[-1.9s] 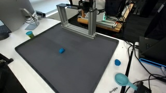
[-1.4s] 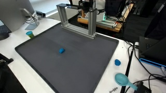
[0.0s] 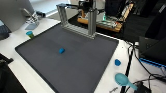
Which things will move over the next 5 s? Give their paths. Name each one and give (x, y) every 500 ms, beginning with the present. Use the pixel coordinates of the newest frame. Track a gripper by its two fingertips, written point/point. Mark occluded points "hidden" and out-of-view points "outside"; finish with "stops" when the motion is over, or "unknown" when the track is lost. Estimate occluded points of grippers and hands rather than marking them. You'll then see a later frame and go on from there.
gripper: outside/(86, 0) (77, 0)/(86, 1) (77, 1)/(86, 2) (78, 2)/(86, 3) (78, 2)/(86, 3) (78, 2)/(86, 4) (78, 3)/(86, 4) (77, 2)/(86, 4) (78, 3)/(87, 4) (78, 3)/(87, 4) (80, 4)/(85, 5)

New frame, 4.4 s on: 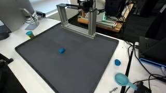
gripper: (78, 3)/(87, 4) (80, 4)/(85, 5) (80, 4)/(85, 5) (79, 4)/(85, 5) (80, 4)/(85, 5) (79, 4)/(84, 6) (78, 4)/(84, 6) (79, 4)/(85, 6) (77, 3)/(84, 5) stops

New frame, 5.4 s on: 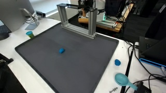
wooden roller with black mount: (84, 13) (85, 13) (84, 13) (83, 13) (78, 16) (71, 22) (71, 24) (63, 29) (56, 35) (55, 36) (56, 32)
gripper: (80, 4)/(85, 4) (80, 4)/(85, 4) (82, 4)/(86, 4) (80, 4)/(85, 4) (76, 6)/(81, 7) (69, 11)/(73, 13) (69, 14)/(73, 16) (58, 16)/(63, 18) (53, 29)/(58, 31) (47, 27)/(51, 29) (52, 22)/(56, 24)

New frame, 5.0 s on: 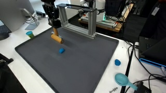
wooden roller with black mount: (56, 32) (58, 33) (63, 37) (64, 38) (63, 39) (61, 41) (60, 42) (59, 41) (60, 42) stops
gripper: (52, 22)/(56, 24) (54, 24)/(58, 26) (61, 28)/(64, 31) (61, 29)/(65, 32) (61, 30)/(64, 32) (58, 32)/(61, 34) (57, 33)/(61, 35) (55, 32)/(58, 34) (57, 33)/(60, 35) (57, 34)/(61, 36) (56, 34)/(59, 36)

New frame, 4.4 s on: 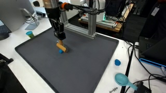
wooden roller with black mount: (61, 42) (60, 42) (60, 43) (60, 44) (60, 44) (60, 44) (60, 44) (60, 45) (60, 45) stops
gripper: (58, 34)/(61, 36) (56, 34)/(59, 36) (57, 35)/(60, 37) (57, 35)/(60, 38) (57, 36)/(60, 38) (57, 36)/(60, 38) (57, 36)/(60, 38) (57, 36)/(60, 39) (57, 36)/(60, 39) (57, 37)/(60, 39) (56, 37)/(58, 40)

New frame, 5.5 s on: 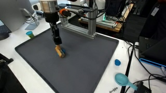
wooden roller with black mount: (59, 47) (55, 48) (52, 49) (54, 42) (59, 46) (60, 47) (60, 46) (61, 45) (61, 44) (62, 44) (63, 43)
gripper: (56, 38)/(58, 41) (55, 39)/(56, 42) (51, 40)/(52, 43) (50, 32)/(53, 34) (54, 40)/(58, 41) (56, 39)/(60, 41) (56, 37)/(60, 39) (57, 37)/(60, 39) (57, 37)/(60, 39) (57, 36)/(61, 38) (58, 35)/(62, 37)

